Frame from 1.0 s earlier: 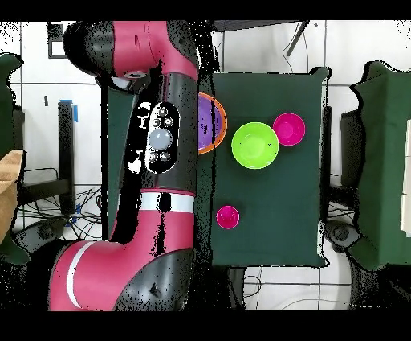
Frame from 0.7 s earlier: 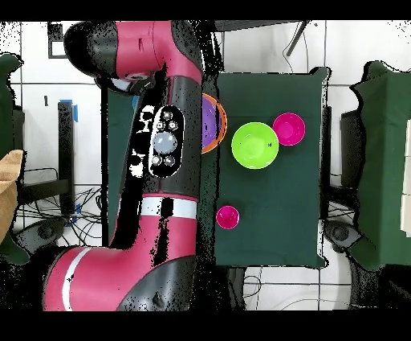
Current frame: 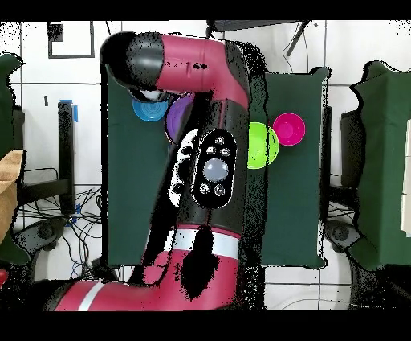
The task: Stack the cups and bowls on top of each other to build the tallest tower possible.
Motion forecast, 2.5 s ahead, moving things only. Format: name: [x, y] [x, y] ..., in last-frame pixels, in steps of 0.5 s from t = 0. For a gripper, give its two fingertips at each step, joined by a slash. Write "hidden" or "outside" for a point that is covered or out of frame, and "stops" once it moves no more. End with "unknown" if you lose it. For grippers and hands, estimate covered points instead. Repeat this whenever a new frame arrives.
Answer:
gripper: [171, 77]/[185, 86] [198, 70]/[213, 78] [223, 70]/[238, 76] [228, 68]/[242, 74] [228, 71]/[242, 77] [230, 71]/[244, 76]

